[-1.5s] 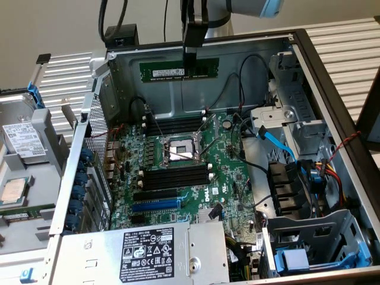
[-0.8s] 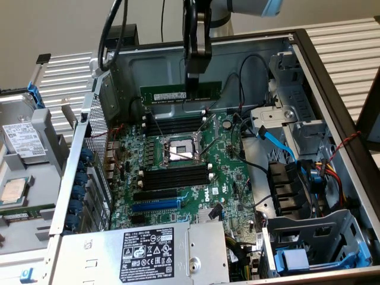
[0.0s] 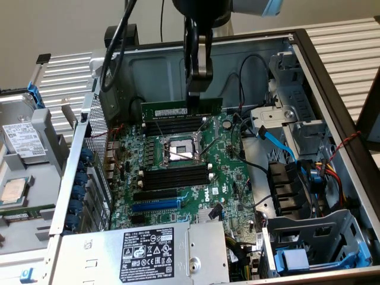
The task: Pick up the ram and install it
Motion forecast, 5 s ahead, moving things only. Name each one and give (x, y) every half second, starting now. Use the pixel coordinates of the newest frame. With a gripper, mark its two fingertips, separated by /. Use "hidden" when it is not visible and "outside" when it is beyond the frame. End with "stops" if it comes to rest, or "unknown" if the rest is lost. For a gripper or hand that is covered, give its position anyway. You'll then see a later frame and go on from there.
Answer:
green RAM stick: (182, 109) (180, 115) (177, 121) (174, 128) (173, 131) (171, 133) (170, 136) (169, 139) (170, 142) (170, 147) (171, 151)
black robot gripper: (193, 108)/(192, 105) (190, 114)/(190, 111) (187, 120)/(187, 117) (185, 126)/(185, 123) (183, 130)/(183, 126) (181, 132)/(181, 129) (180, 135)/(180, 131) (179, 138)/(179, 134) (179, 141)/(179, 138) (179, 146)/(179, 142) (180, 151)/(180, 147)

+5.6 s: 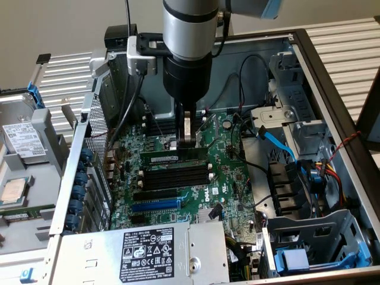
green RAM stick: (175, 156) (175, 160) (176, 163) (176, 166) (176, 166) stops
black robot gripper: (183, 156)/(183, 152) (184, 159)/(184, 156) (185, 162)/(185, 159) (185, 165)/(185, 162) (185, 166)/(185, 162) (185, 167)/(185, 163) stops

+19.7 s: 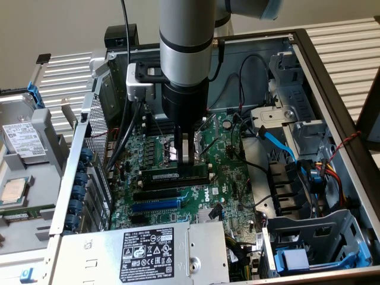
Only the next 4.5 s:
black robot gripper: (183, 174)/(183, 170) (183, 175)/(183, 169) (183, 177)/(183, 168) (184, 178)/(182, 167) (184, 180)/(182, 165) (184, 177)/(182, 162) (183, 170)/(181, 155) (183, 168)/(181, 154) (183, 168)/(181, 154) (182, 165)/(182, 157)

